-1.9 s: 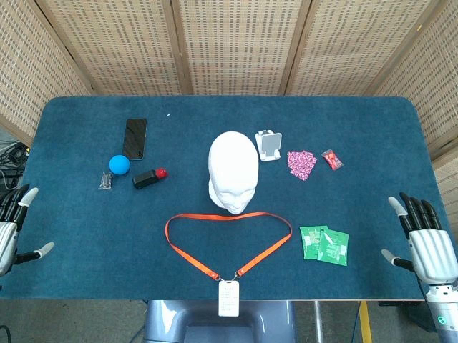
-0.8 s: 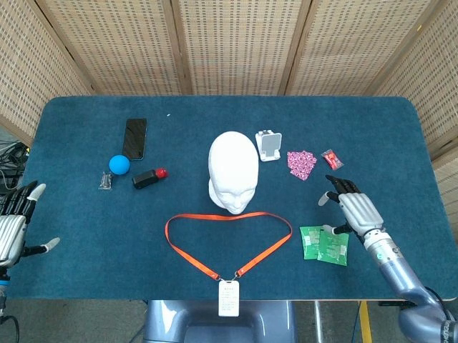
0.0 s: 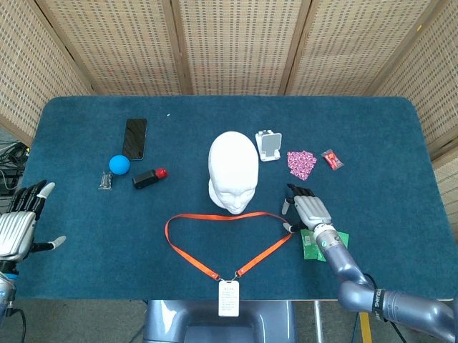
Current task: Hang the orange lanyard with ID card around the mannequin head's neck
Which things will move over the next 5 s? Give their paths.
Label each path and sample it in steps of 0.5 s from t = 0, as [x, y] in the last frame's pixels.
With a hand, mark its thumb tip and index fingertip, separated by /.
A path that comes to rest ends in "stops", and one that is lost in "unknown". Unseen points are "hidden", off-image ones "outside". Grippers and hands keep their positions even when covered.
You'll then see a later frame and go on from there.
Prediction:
left robot hand: [65, 237]/[54, 184] [63, 236]/[50, 182] [64, 236]/[52, 183] [93, 232]/[90, 185] [142, 223]/[150, 194] [167, 219]/[172, 207] [177, 220]/[181, 211] [182, 219]/[185, 214] [183, 219]/[185, 215] [187, 220]/[189, 217] [183, 215]/[186, 210]
right robot hand: [284, 224]/[283, 213] [282, 224]/[282, 214] [284, 221]/[282, 216] [281, 222]/[280, 219] [280, 224]/[279, 221] [281, 224]/[281, 221] [282, 225]/[281, 222] [283, 226]/[281, 222] [282, 227]/[281, 223] [278, 231]/[276, 227] [274, 231]/[271, 228]

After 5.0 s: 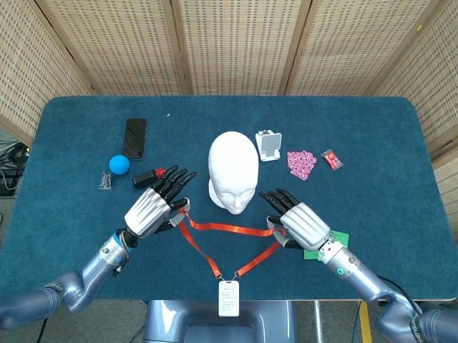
orange lanyard with ID card: [230, 262] [229, 241] [226, 201] [224, 188] [222, 176] [225, 180] [230, 191] stops
left robot hand: [183, 214]/[185, 210] [178, 192]/[181, 187] [172, 166]/[174, 162] [170, 151]/[172, 143] [169, 144]/[170, 124] [167, 144]/[162, 104] [147, 156]/[131, 100] [105, 180]/[85, 125] [72, 212]/[51, 158] [75, 214]/[56, 160] [76, 212]/[58, 159]
right robot hand: [274, 232]/[271, 228] [270, 214]/[266, 210] [267, 186]/[263, 181] [266, 158]/[263, 154] [269, 136]/[266, 132] [268, 132]/[273, 107] [294, 138]/[309, 90] [345, 156]/[352, 116] [354, 206]/[345, 177] [312, 235]/[296, 214] [285, 238]/[271, 219]

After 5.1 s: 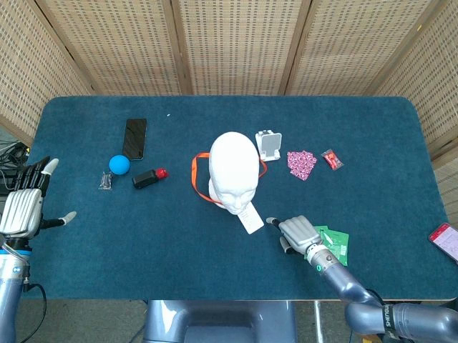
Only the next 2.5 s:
orange lanyard with ID card: [230, 191] [233, 194] [231, 199] [231, 201] [232, 218] [234, 233]
smartphone with lit screen: [451, 244] [439, 240] [447, 244] hidden hidden hidden
right robot hand: [281, 238]/[268, 220] [276, 247]/[262, 228] [265, 245]/[250, 229] [260, 250]/[248, 235] [261, 274]/[245, 260] [261, 287]/[243, 278]

